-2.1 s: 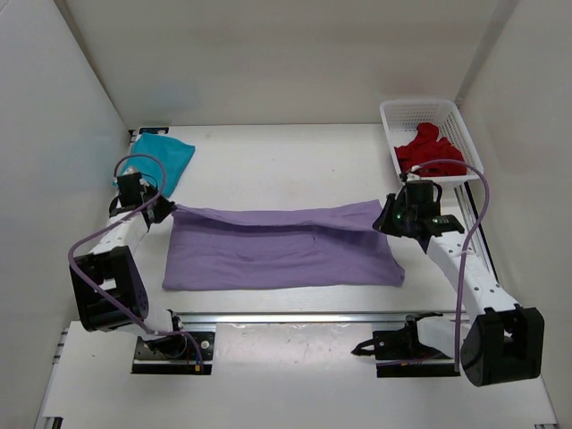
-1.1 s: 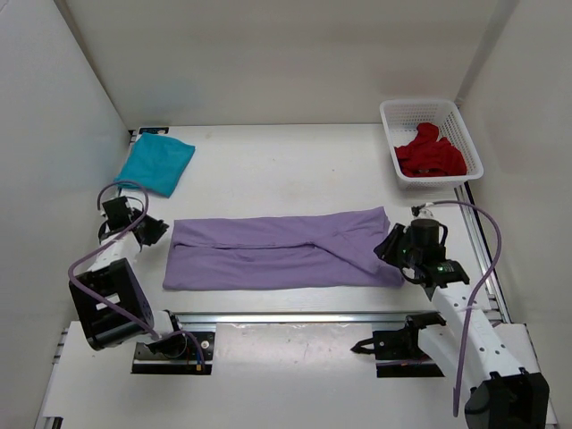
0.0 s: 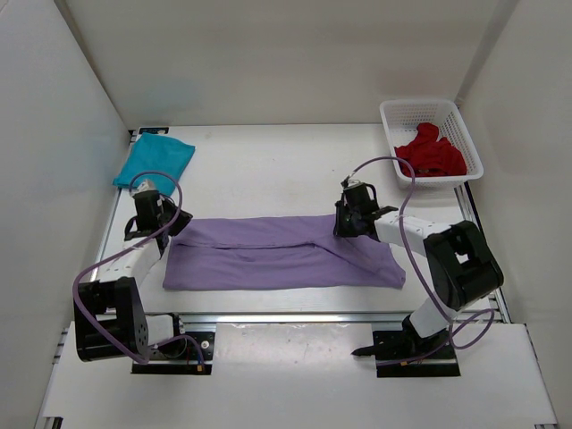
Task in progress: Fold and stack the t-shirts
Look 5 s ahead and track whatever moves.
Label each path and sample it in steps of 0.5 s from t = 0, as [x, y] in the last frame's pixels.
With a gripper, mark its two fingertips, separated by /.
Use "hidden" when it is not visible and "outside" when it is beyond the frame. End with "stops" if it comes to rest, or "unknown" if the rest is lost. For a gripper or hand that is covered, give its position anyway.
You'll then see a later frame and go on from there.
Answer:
purple t-shirt: [284, 251] [284, 251] [284, 251] [284, 251] [284, 251] [284, 251] [284, 251] [284, 251] [281, 252] [277, 249] [271, 233]
robot's left gripper: [190, 215]/[190, 215] [192, 215]/[192, 215] [188, 217]/[188, 217] [170, 236]/[174, 232] [172, 243]/[175, 240] [173, 234]/[173, 234] [173, 250]/[173, 250] [178, 232]/[178, 232] [184, 244]/[184, 244] [209, 227]/[209, 227] [238, 246]/[238, 246]
robot's right gripper: [334, 232]/[338, 232] [327, 243]/[329, 243] [330, 252]/[334, 252] [333, 263]/[336, 263] [332, 262]/[335, 262] [332, 263]/[335, 263] [334, 265]/[337, 265] [339, 257]/[341, 257] [351, 222]/[353, 223] [346, 228]/[348, 229] [313, 177]/[314, 178]

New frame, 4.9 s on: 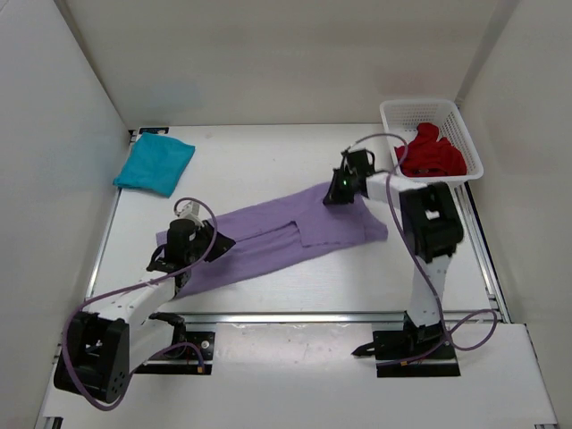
purple t-shirt: [272, 237] [267, 216] [267, 206] [268, 205] [269, 205] [294, 213] [305, 217] [305, 217] [303, 223] [305, 212] [309, 198]
robot's left gripper: [233, 241]/[233, 241] [244, 260]/[244, 260] [244, 258]/[245, 258] [241, 254]/[241, 254] [239, 254]/[239, 254] [251, 267]/[251, 267] [248, 282]/[257, 282] [254, 286]/[262, 287] [253, 291]/[253, 291] [258, 269]/[258, 269] [275, 204]/[275, 204]
robot's right gripper: [325, 202]/[327, 202] [303, 140]/[306, 141] [286, 148]/[290, 147] [281, 253]/[290, 253] [255, 247]/[259, 248] [324, 241]/[328, 242] [331, 280]/[339, 281] [328, 301]/[333, 302] [323, 310]/[324, 311] [336, 277]/[338, 278] [343, 219]/[345, 220]

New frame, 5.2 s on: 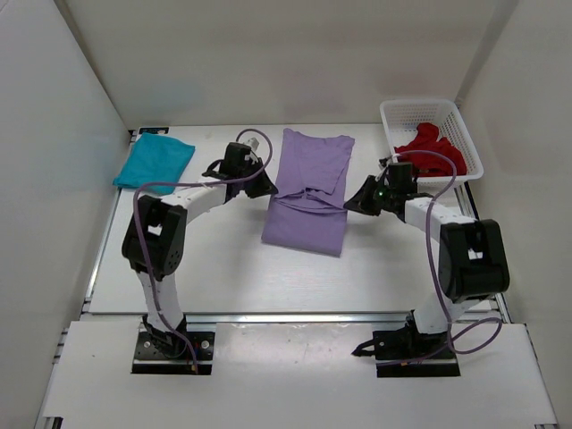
purple t-shirt: [310, 192] [309, 189] [309, 189] [304, 198] [297, 213] [293, 220] [293, 222] [295, 221] [298, 215] [298, 204] [299, 197]
robot's left gripper: [276, 190]/[276, 190] [273, 187]/[276, 185] [282, 212]/[284, 211] [269, 257]/[269, 257] [255, 253]/[259, 252] [250, 272]/[260, 271] [258, 274]/[258, 274] [252, 290]/[252, 290] [259, 209]/[259, 209] [267, 168]/[267, 168] [257, 163]/[261, 160]
robot's right gripper: [345, 205]/[347, 206] [344, 192]/[348, 195] [330, 214]/[331, 215] [328, 256]/[330, 256] [327, 255]/[329, 255] [333, 271]/[342, 272] [330, 275]/[332, 276] [326, 299]/[328, 299] [338, 215]/[339, 215] [341, 174]/[342, 175] [333, 167]/[336, 168]

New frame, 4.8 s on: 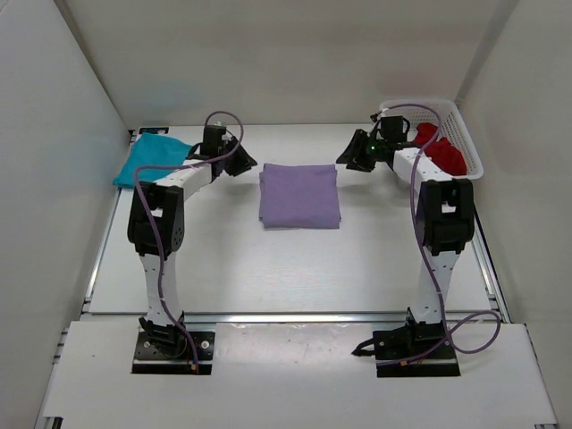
purple t-shirt: [299, 197] [299, 198] [293, 207] [296, 207] [296, 207] [296, 207] [305, 201] [270, 190] [213, 176] [156, 162] [154, 163]
robot's left gripper: [252, 167]/[257, 164] [275, 215]/[279, 213] [261, 229]/[266, 226] [269, 187]/[273, 184] [247, 192]/[253, 186] [242, 210]/[256, 203] [275, 209]/[276, 208] [266, 141]/[266, 141] [143, 177]/[147, 156] [147, 175]/[152, 152] [261, 192]/[281, 187]
robot's right gripper: [337, 162]/[346, 166] [319, 215]/[321, 216] [321, 218]/[323, 219] [315, 179]/[316, 180] [316, 183]/[317, 184] [307, 174]/[319, 178] [318, 206]/[329, 210] [327, 213]/[338, 216] [316, 225]/[327, 228] [314, 227]/[328, 229] [353, 170]/[354, 171]

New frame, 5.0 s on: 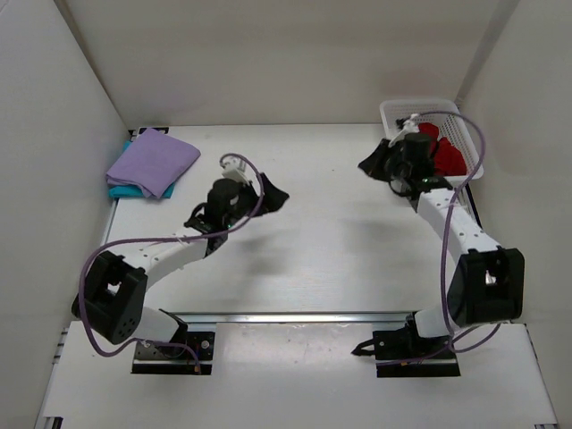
red t-shirt: [430, 155] [430, 155] [430, 155] [416, 162] [358, 200] [300, 237] [290, 243] stops
robot's left gripper: [265, 199]/[286, 195] [295, 267]/[315, 273] [289, 268]/[308, 273] [286, 265]/[305, 268] [252, 249]/[262, 246] [222, 244]/[231, 238] [235, 254]/[249, 253] [208, 247]/[222, 241] [203, 254]/[217, 246] [197, 260]/[209, 252] [197, 263]/[211, 254]
robot's right gripper: [360, 165]/[362, 165] [425, 159]/[436, 166] [426, 152]/[432, 155] [428, 116]/[430, 117] [366, 33]/[368, 32] [331, 177]/[334, 180] [333, 220]/[335, 221] [283, 284]/[290, 279] [294, 297]/[303, 289] [312, 283]/[314, 281] [372, 241]/[374, 241]

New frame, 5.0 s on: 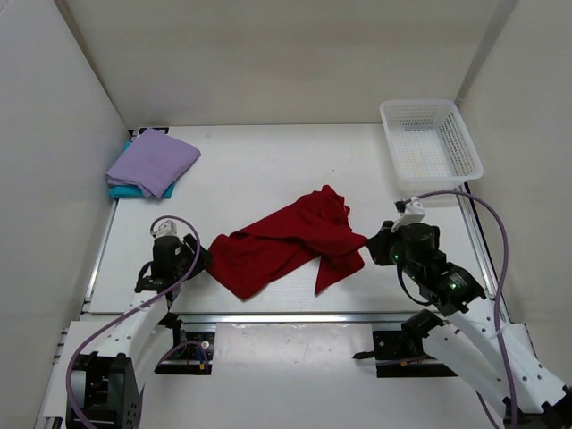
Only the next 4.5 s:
red t-shirt: [291, 242] [293, 242] [290, 209] [298, 204] [288, 177] [264, 117] [281, 182] [278, 191] stops
robot's left gripper: [197, 263]/[211, 255] [212, 257]/[212, 257] [193, 177]/[193, 177] [174, 143]/[174, 143] [193, 120]/[193, 120] [150, 78]/[150, 78] [173, 223]/[179, 216] [174, 261]/[189, 241] [177, 251]/[182, 243] [175, 246]/[178, 240]
robot's right gripper: [367, 241]/[370, 241] [369, 241]/[371, 241] [380, 143]/[382, 143] [409, 99]/[412, 99] [366, 83]/[368, 84] [393, 56]/[395, 56] [356, 263]/[358, 263] [359, 257]/[361, 257] [355, 263]/[357, 263] [357, 263]/[358, 263]

